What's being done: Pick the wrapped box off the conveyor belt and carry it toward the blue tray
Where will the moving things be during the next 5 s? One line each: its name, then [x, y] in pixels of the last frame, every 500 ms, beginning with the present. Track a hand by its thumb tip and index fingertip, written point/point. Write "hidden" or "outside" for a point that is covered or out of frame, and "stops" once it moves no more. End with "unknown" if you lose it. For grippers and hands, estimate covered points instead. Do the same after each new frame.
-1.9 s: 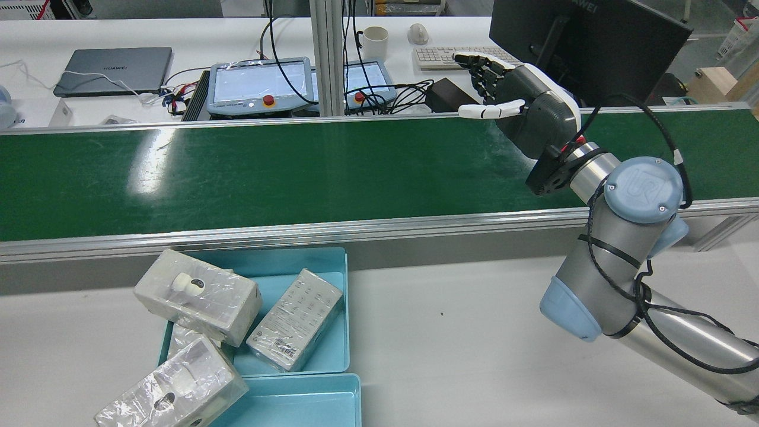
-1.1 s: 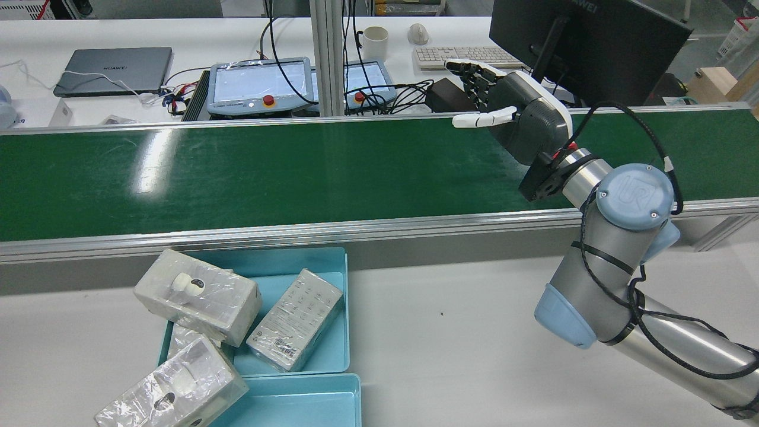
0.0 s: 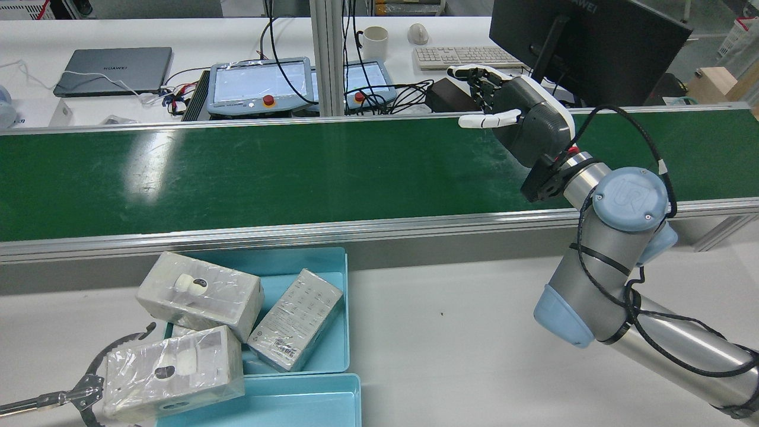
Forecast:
wrapped white box: hidden hidden [2, 168] [5, 167] [12, 160] [22, 153] [36, 149] [53, 148] [73, 147] [98, 145] [121, 144]
wrapped white box: [173, 375] [57, 371] hidden [9, 318] [9, 318] [9, 318] hidden hidden [14, 314] stops
wrapped white box: [200, 297] [200, 297] [200, 297] [200, 297] [205, 297] [208, 304] [115, 307] hidden hidden hidden hidden
metal reacher tool: [81, 390] hidden hidden [64, 317] [85, 308] [96, 318] hidden hidden hidden hidden hidden
robot hand: [460, 122]/[449, 71] [482, 110]/[452, 75] [476, 106]/[463, 78] [458, 119]/[454, 76] [456, 129]/[447, 70] [457, 130]/[449, 70] [455, 133]/[447, 73] [454, 134]/[446, 74] [455, 135]/[446, 75] stops

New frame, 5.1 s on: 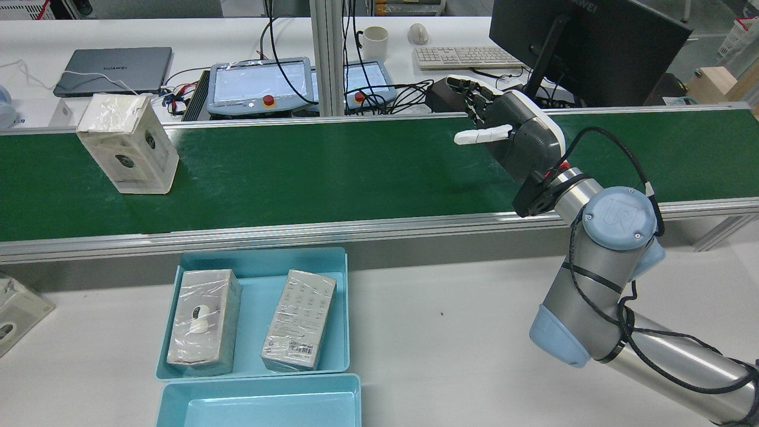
wrapped white box: [127, 144] [152, 142] [174, 142] [195, 141] [219, 140] [242, 139] [263, 139] [286, 138] [308, 137] [330, 136] [352, 134]
wrapped box with barcode: [299, 320] [299, 320] [299, 320] [299, 320] [299, 320] [299, 320] [301, 320] [301, 320] [295, 312] [293, 310] [284, 307]
metal reacher tool: hidden hidden hidden [29, 390] [74, 385] [131, 358] [159, 342] [168, 339] [162, 324] [162, 319] [153, 323]
robot hand: [455, 139]/[447, 81] [450, 145]/[441, 87] [448, 147]/[441, 88] [447, 150]/[439, 94] [446, 148]/[439, 93] [445, 140]/[438, 87] [444, 142]/[435, 87] [446, 139]/[442, 87] stops

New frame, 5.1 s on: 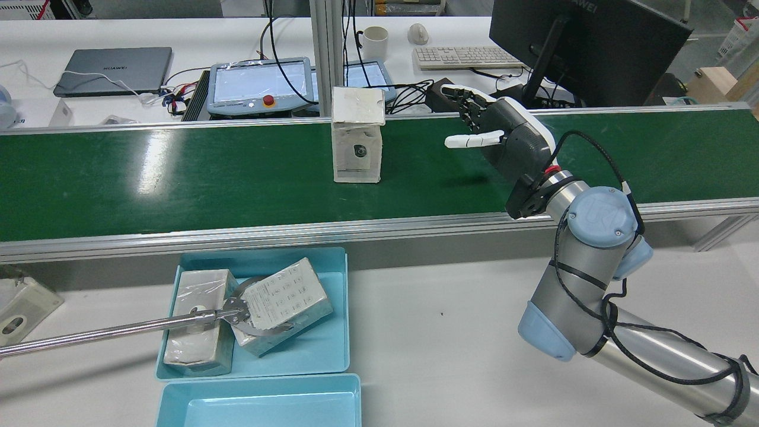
wrapped white box: [358, 134] [379, 133] [401, 132] [420, 132] [427, 132] [430, 132] [401, 133] [316, 137] [257, 178] [238, 224] [272, 291]
wrapped box with barcode: [281, 306] [66, 258] hidden hidden hidden hidden hidden hidden hidden hidden hidden
robot hand: [446, 142]/[442, 89] [445, 144]/[441, 92] [445, 145]/[441, 93] [444, 146]/[441, 94] [437, 149]/[437, 94] [430, 154]/[431, 93] [398, 160]/[398, 89] [325, 169]/[319, 80] [273, 218]/[255, 117] [248, 247]/[224, 154] [236, 220]/[203, 162]

